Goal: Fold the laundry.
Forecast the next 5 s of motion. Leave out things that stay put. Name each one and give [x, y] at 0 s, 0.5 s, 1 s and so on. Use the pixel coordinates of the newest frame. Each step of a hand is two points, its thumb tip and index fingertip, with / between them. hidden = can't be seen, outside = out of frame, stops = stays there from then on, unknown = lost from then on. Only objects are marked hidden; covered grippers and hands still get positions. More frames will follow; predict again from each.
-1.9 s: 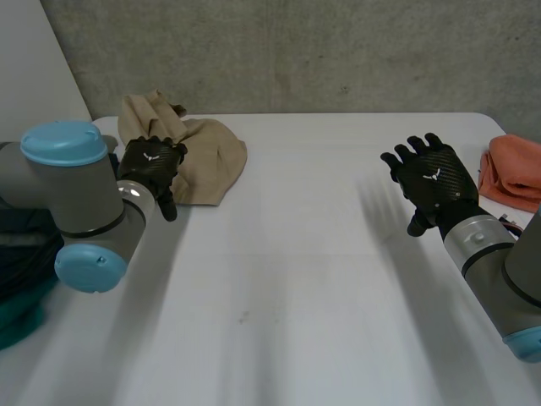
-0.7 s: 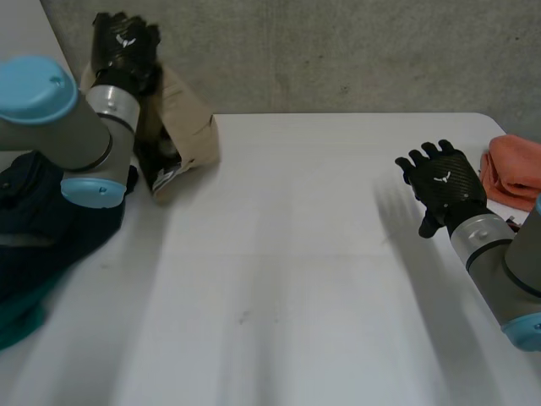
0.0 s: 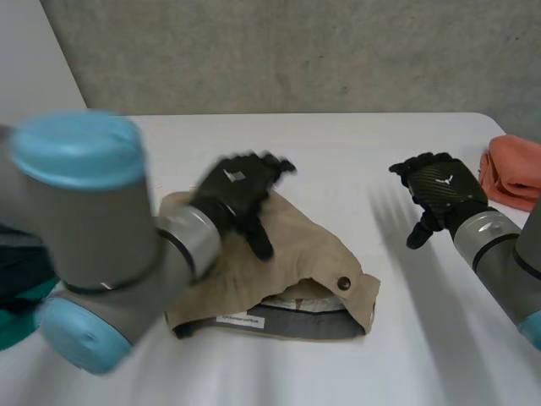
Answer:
khaki shorts: [260, 269] [252, 272] [275, 131] [292, 185] [309, 239] [298, 234] [299, 222] [302, 178] [302, 165] [300, 190] [300, 185]
left robot hand: [266, 255]/[292, 168] [204, 242]/[223, 186] [207, 110]/[207, 72] [208, 175]/[229, 121] [210, 240]/[251, 169] [228, 209]/[249, 169] [203, 190]/[221, 158] [189, 168]/[208, 127] [190, 188]/[211, 138] [196, 223]/[220, 171] [189, 181]/[208, 135]
right robot hand: [413, 244]/[392, 169] [326, 321]/[315, 245] [372, 72]/[362, 38] [380, 164]/[367, 109] [387, 256]/[372, 179] [353, 230]/[347, 184] [378, 180]/[357, 148] [380, 146]/[361, 108] [384, 160]/[369, 106] [395, 201]/[380, 134] [399, 178]/[382, 125]

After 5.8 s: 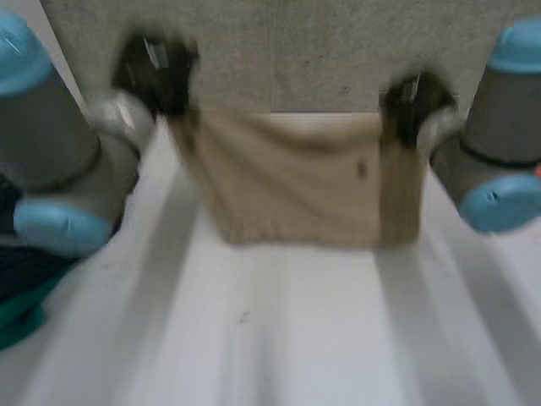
khaki shorts: [300, 178] [311, 133] [306, 169] [320, 191] [314, 163] [281, 101] [268, 146] [262, 207] [265, 217] [269, 228] [275, 169]
left robot hand: [178, 114]/[190, 76] [197, 224]/[216, 143] [199, 216]/[221, 144] [203, 213]/[223, 170] [188, 153]/[200, 127] [158, 50]/[164, 28] [175, 161]/[190, 123] [184, 286]/[211, 228] [171, 280]/[195, 230] [162, 311]/[186, 275] outside
right robot hand: [404, 142]/[385, 110] [383, 121]/[368, 87] [364, 198]/[330, 155] [369, 209]/[328, 160] [378, 146]/[349, 103] [386, 51]/[377, 21] [374, 137]/[359, 107] [365, 248]/[340, 213] [376, 261]/[349, 223] [388, 276]/[356, 240] [401, 182]/[376, 156]

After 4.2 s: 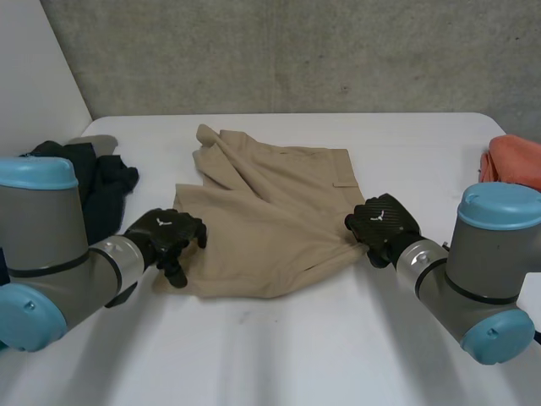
khaki shorts: [266, 218] [270, 235] [278, 125] [278, 104] [278, 186] [289, 204] [287, 209] [281, 234] [278, 254] [280, 265] [277, 270]
left robot hand: [179, 283]/[202, 243] [150, 330]/[176, 296] outside outside [168, 263]/[193, 204] [167, 302]/[195, 237] [176, 279]/[199, 234] [147, 323]/[182, 279] [147, 320]/[185, 280] [190, 250]/[220, 214] [180, 231]/[199, 202]
right robot hand: [378, 263]/[350, 226] [396, 284]/[360, 250] [405, 114]/[387, 94] [394, 80]/[380, 58] [374, 220]/[349, 184] [378, 260]/[350, 227] [376, 250]/[351, 219] [393, 282]/[363, 251] [404, 302]/[369, 271] [403, 305]/[369, 272] [397, 308]/[361, 272]

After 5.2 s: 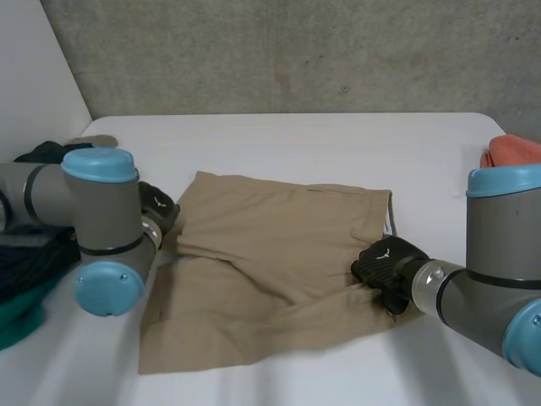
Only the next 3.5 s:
khaki shorts: [275, 271] [275, 271] [282, 256] [289, 241] [294, 230] [299, 232] [317, 235] [309, 233]
left robot hand: [161, 237]/[176, 211] [149, 352]/[184, 279] [164, 296]/[193, 234] [180, 241]/[201, 189] [192, 198]/[209, 148] [194, 212]/[215, 134] [200, 231]/[223, 147] [190, 228]/[211, 140]
right robot hand: [393, 309]/[357, 271] [391, 298]/[358, 260] [396, 264]/[367, 225] [400, 229]/[377, 191] [404, 210]/[385, 165] [414, 242]/[396, 181] [409, 255]/[392, 218] [303, 269]/[258, 227]

